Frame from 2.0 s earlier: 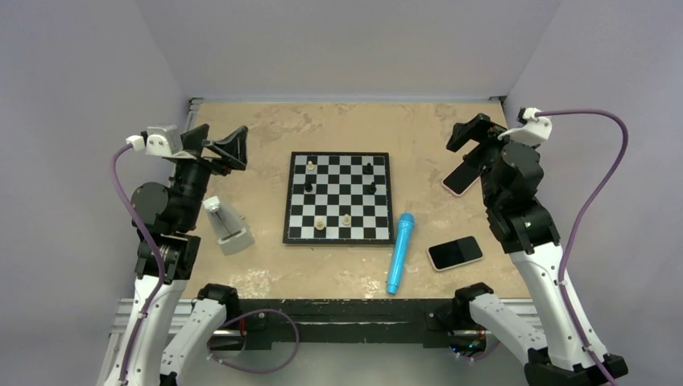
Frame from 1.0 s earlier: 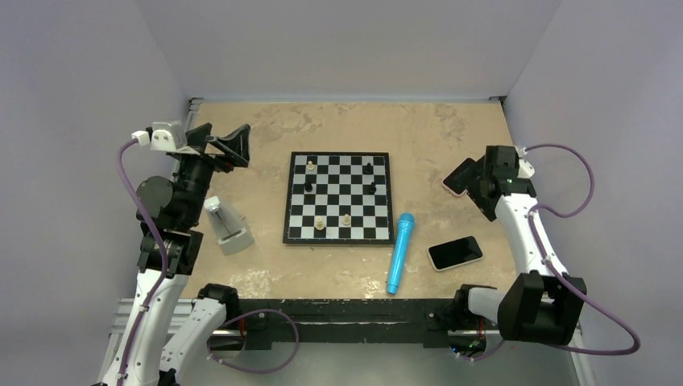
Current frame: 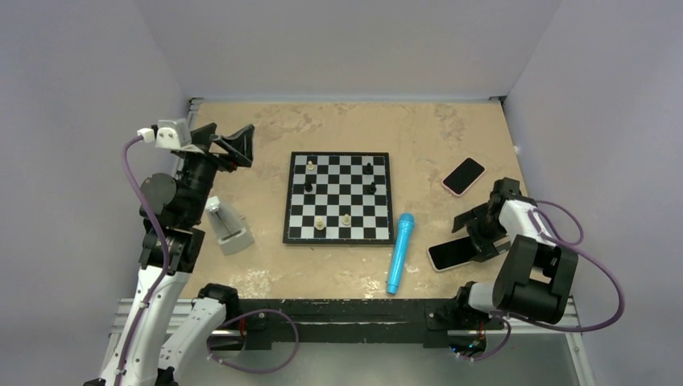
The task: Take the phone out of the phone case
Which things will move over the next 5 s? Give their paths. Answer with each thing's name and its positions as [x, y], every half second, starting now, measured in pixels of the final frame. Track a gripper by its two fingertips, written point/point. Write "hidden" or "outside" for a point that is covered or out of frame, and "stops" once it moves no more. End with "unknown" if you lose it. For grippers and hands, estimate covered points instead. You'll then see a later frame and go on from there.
black phone: [455, 253] [455, 253] [455, 253] [455, 253] [453, 242] [450, 206] [401, 181] [364, 184] [344, 185] [339, 187] [339, 192]
white phone case: [455, 253] [455, 253] [455, 253] [455, 253] [453, 242] [450, 206] [401, 181] [364, 184] [344, 185] [339, 187] [339, 192]
robot's left gripper: [216, 123]/[251, 124] [219, 123]/[254, 125] [220, 123]/[255, 126] [220, 123]/[255, 126] [229, 123]/[262, 126] [266, 128]/[291, 131] [302, 137]/[322, 144] [319, 154]/[336, 157] [327, 162]/[342, 164] [339, 167]/[342, 168] [340, 175]/[343, 176]
robot's right gripper: [455, 233]/[470, 259] [458, 235]/[474, 262] [454, 240]/[469, 265] [455, 241]/[467, 263] [453, 224]/[466, 245] [462, 194]/[480, 208] [399, 173]/[420, 172] [338, 188]/[360, 178] [331, 182]/[354, 171] [325, 184]/[348, 172] [332, 194]/[354, 182]

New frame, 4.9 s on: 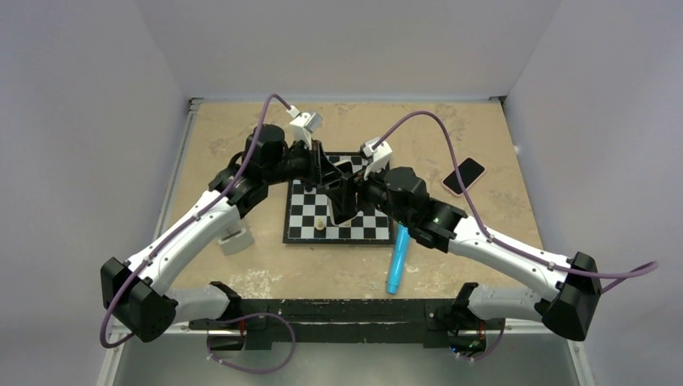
black phone: [340, 193] [331, 186] [339, 199] [342, 199] [344, 196] [343, 189] [342, 184] [341, 182] [329, 180] [316, 180] [310, 185]
white phone case: [340, 193] [331, 186] [339, 199] [342, 199] [344, 196] [343, 189] [342, 184] [341, 182] [329, 180] [316, 180] [310, 185]
robot's left gripper: [340, 172]/[342, 173] [328, 165]/[330, 166] [342, 181]/[343, 183] [345, 181]/[345, 184] [345, 173]/[346, 175] [344, 164]/[346, 169] [344, 159]/[346, 163] [347, 161]/[347, 162] [345, 162]/[346, 164] [320, 162]/[321, 163] [314, 165]/[315, 167]
robot's right gripper: [330, 190]/[352, 178] [353, 208]/[367, 202] [362, 206]/[379, 194] [346, 209]/[353, 199] [345, 208]/[345, 206] [342, 202]/[342, 200] [341, 196]/[341, 194] [340, 194]/[340, 192] [337, 191]/[337, 186] [339, 213]/[338, 204] [329, 217]/[328, 214]

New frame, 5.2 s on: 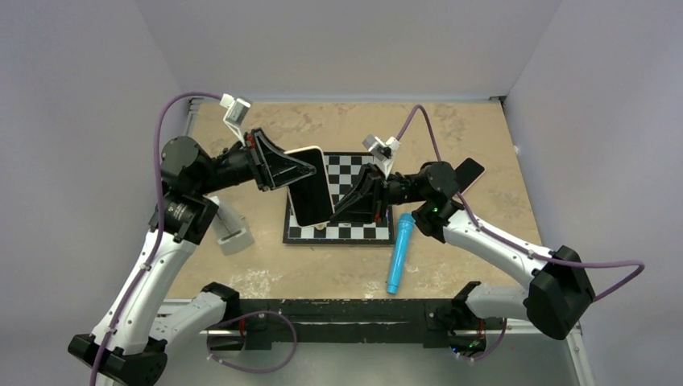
black phone: [308, 187] [302, 187] [293, 185] [288, 183] [287, 181] [285, 179] [299, 163] [304, 152] [302, 145] [295, 141] [284, 140]
white phone case: [308, 187] [302, 187] [293, 185] [288, 183] [287, 181] [285, 179] [299, 163] [304, 152] [302, 145] [295, 141] [284, 140]
robot's left gripper: [314, 165]/[315, 166] [312, 168]/[311, 170] [305, 161]/[304, 162] [304, 155]/[304, 155] [305, 155]/[304, 156] [300, 151]/[300, 152] [303, 129]/[302, 129] [300, 119]/[299, 119] [301, 113]/[300, 112] [294, 117]/[292, 116] [283, 113]/[281, 111]
robot's right gripper: [329, 218]/[328, 216] [318, 224]/[315, 222] [301, 223]/[299, 220] [302, 218]/[300, 215] [302, 217]/[301, 214] [300, 207]/[299, 204] [322, 209]/[326, 188] [314, 191]/[315, 176] [303, 183]/[304, 173] [291, 181]/[293, 178] [285, 176]/[287, 170]

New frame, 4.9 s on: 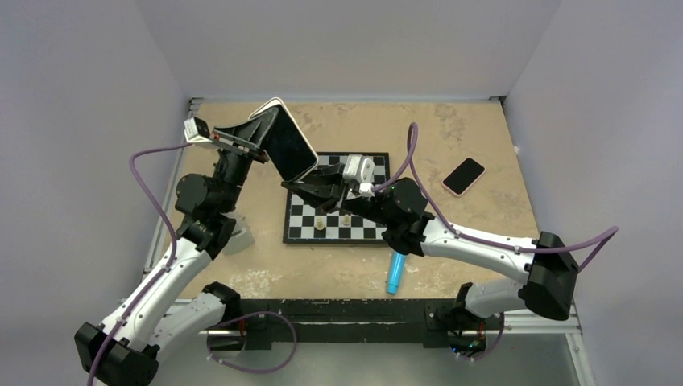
black phone: [283, 140] [295, 144] [305, 160] [299, 176] [302, 177] [301, 176] [298, 177] [297, 177] [300, 180] [307, 178] [316, 182]
white phone case: [283, 140] [295, 144] [305, 160] [299, 176] [302, 177] [301, 176] [298, 177] [297, 177] [300, 180] [307, 178] [316, 182]
robot's left gripper: [282, 112]/[280, 111] [295, 115]/[293, 113] [308, 126]/[307, 126] [301, 146]/[301, 147] [309, 146]/[309, 146] [309, 144]/[308, 145] [304, 145]/[304, 145] [304, 146]/[304, 146] [309, 152]/[309, 152] [319, 152]/[319, 153] [327, 180]/[323, 192]
robot's right gripper: [285, 176]/[287, 170] [294, 184]/[294, 179] [310, 207]/[308, 194] [342, 221]/[341, 215] [336, 212]/[333, 205] [329, 211]/[326, 205] [325, 224]/[322, 216] [317, 220]/[315, 213] [307, 205]/[307, 200] [313, 197]/[313, 197] [325, 193]/[325, 193]

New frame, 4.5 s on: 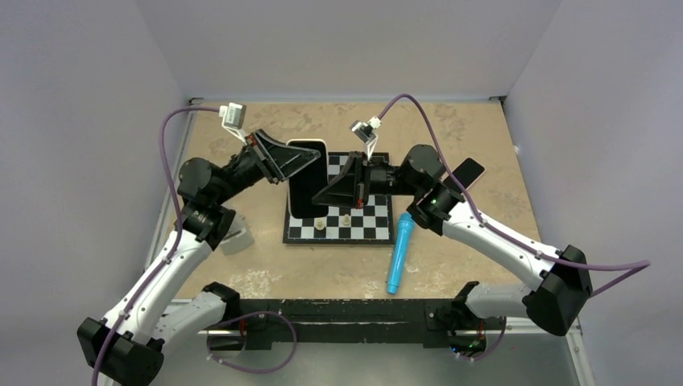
black phone: [307, 178] [316, 182] [325, 187] [326, 190] [322, 184] [318, 178] [331, 170] [363, 162] [372, 165] [381, 160] [384, 159]
white phone case: [307, 178] [316, 182] [324, 185] [324, 188] [321, 181] [317, 175] [310, 153] [300, 120] [288, 102] hidden [263, 125]
robot's left gripper: [320, 152]/[320, 153] [327, 181]/[323, 193] [320, 204]/[315, 222] [318, 215]/[315, 225] [317, 219]/[315, 226] [312, 205]/[312, 205] [296, 177]/[297, 177] [302, 146]/[303, 146] [300, 117]/[301, 116] [288, 121]/[288, 120] [275, 122]/[276, 121]
robot's right gripper: [313, 197]/[313, 197] [325, 193]/[325, 193] [332, 206]/[332, 206] [333, 210]/[333, 210] [335, 215]/[334, 215] [325, 205]/[325, 205] [324, 206]/[324, 206] [365, 180]/[365, 180] [373, 182]/[373, 182] [382, 176]/[383, 176] [385, 175]/[385, 175]

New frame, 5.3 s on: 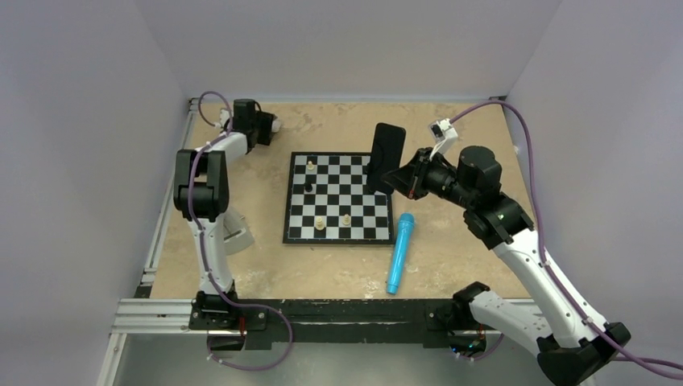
black phone: [385, 158] [393, 146] [417, 132] [433, 127] [437, 133] stops
robot's left gripper: [272, 133]/[275, 118] [271, 120]/[277, 97] [295, 132]/[316, 125] [283, 132]/[306, 133] [287, 133]/[308, 134] [289, 133]/[310, 135] [295, 137]/[318, 139] stops
robot's right gripper: [385, 176]/[385, 175] [387, 164]/[387, 164] [415, 143]/[415, 143] [426, 134]/[426, 134] [426, 126]/[428, 142] [431, 140]/[444, 156] [458, 164]/[479, 181] [458, 170]/[479, 186] [455, 164]/[475, 181] stops

